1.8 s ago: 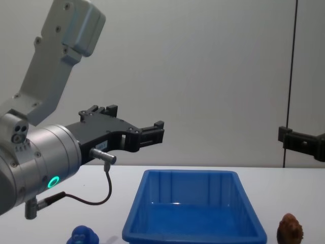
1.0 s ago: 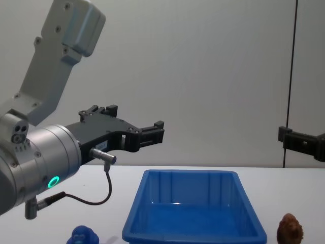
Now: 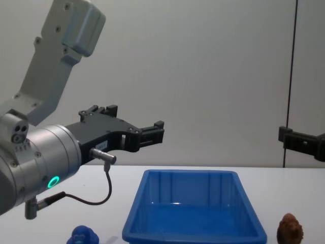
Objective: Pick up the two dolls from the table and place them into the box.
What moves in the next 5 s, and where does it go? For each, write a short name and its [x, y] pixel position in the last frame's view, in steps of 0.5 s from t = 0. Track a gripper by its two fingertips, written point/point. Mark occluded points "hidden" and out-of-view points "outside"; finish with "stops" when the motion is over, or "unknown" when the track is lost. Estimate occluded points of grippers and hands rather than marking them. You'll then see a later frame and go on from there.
pink toy pig: hidden hidden hidden hidden hidden hidden hidden [323, 163] [290, 152] [236, 143] [223, 196]
robot's right gripper: [280, 136]/[324, 127] [298, 144]/outside [323, 171]/outside outside outside outside outside outside [299, 157]/[314, 154] [231, 157]/[247, 152] [195, 180]/[224, 169]

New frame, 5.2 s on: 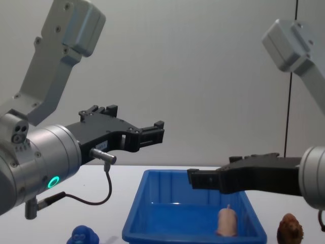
brown toy lion: [290, 232] [290, 232] [290, 232] [290, 232] [290, 232] [290, 232] [287, 231] [285, 219] [279, 179] [256, 146] [222, 155]
robot's right gripper: [191, 179]/[227, 167] [223, 168]/[267, 156] [274, 189]/[319, 177] [287, 217]/outside [277, 234]/[321, 218] [273, 243]/[317, 229] [269, 243]/[301, 233] [274, 234]/[292, 229] [274, 189]/[293, 184] [243, 137]/[261, 132] [206, 152]/[224, 146]

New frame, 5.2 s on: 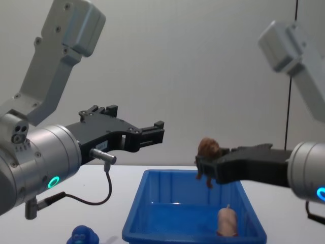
brown toy lion: [208, 158] [191, 226] stops
robot's left gripper: [113, 109]/[157, 125] [113, 109]/[157, 125] [113, 110]/[157, 125] [113, 110]/[157, 125] [102, 113]/[146, 130] [66, 140]/[113, 156] [49, 178]/[95, 193] [47, 193]/[89, 207] [54, 205]/[91, 219] [65, 215]/[98, 229] [75, 223]/[105, 237]
robot's right gripper: [199, 165]/[216, 159] [183, 188]/[217, 173] [206, 171]/[246, 155] [249, 170]/[289, 156] [265, 171]/[305, 157] [270, 171]/[310, 157] stops

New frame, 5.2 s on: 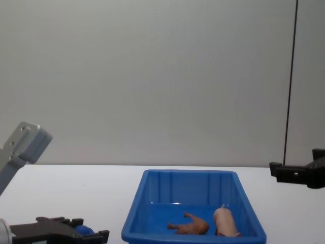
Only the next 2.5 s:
blue toy gorilla: [83, 239] [85, 236] [90, 230] [95, 204] [108, 178] [135, 152]
robot's left gripper: [80, 223]/[104, 235] [90, 222]/[102, 228] [95, 218]/[103, 222] [100, 203]/[105, 205] [109, 165]/[113, 167] [141, 143]/[144, 145]

